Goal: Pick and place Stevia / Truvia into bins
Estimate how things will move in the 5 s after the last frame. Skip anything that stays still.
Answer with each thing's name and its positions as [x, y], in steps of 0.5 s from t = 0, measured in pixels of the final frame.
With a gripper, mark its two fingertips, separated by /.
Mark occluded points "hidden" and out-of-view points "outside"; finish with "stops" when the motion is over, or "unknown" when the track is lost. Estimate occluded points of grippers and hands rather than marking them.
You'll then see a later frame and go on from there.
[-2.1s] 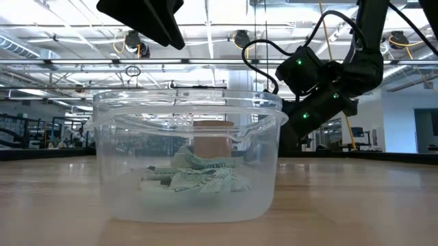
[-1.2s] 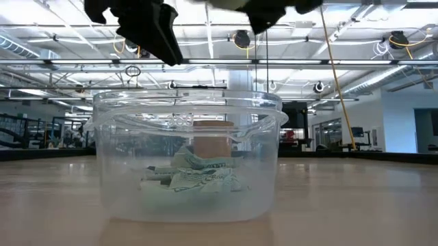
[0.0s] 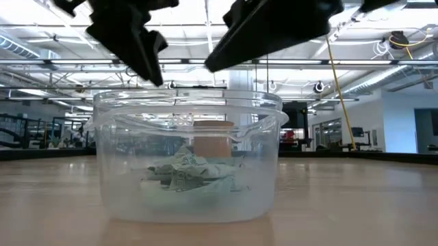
pale green sweetener packet: hidden hidden hidden hidden hidden hidden hidden [227, 61] [198, 123] [202, 154] [205, 158]
robot's left gripper: [160, 82]/[149, 76] [158, 125]/[148, 120] [154, 137]/[147, 132] [162, 129]/[155, 122] [162, 129]/[155, 122] [161, 129]/[154, 123] [161, 130]/[153, 124] [161, 130]/[154, 124] [163, 129]/[157, 124] [161, 130]/[153, 124] [152, 162]/[144, 160]
robot's right gripper: [223, 60]/[214, 64] [240, 104]/[237, 103] [243, 132]/[243, 132] [242, 136]/[242, 136] [236, 149]/[237, 149] [235, 155]/[236, 155] [240, 174]/[240, 173] [224, 84]/[224, 84] [186, 68]/[186, 68] [197, 113]/[194, 115] [193, 39]/[187, 48]

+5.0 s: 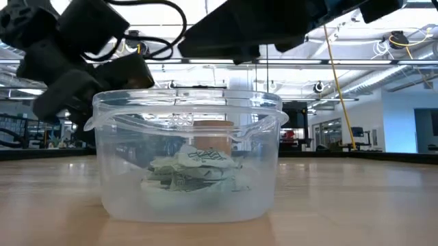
pale green sweetener packet: hidden hidden [151, 127] [163, 132] [175, 138] [179, 143] [175, 147] stops
robot's left gripper: [152, 162]/[144, 160] [159, 176]/[154, 176] [149, 128]/[149, 128] [147, 54]/[147, 54] [176, 109]/[176, 109] [188, 101]/[181, 92] outside outside [82, 18]/[72, 7] outside [74, 28]/[59, 16]
robot's right gripper: [193, 39]/[187, 48] [201, 46]/[195, 54] [220, 71]/[212, 77] [242, 33]/[232, 42] outside outside outside [347, 24]/[339, 33] [357, 36]/[348, 44] [355, 40]/[347, 48] [353, 40]/[345, 47]

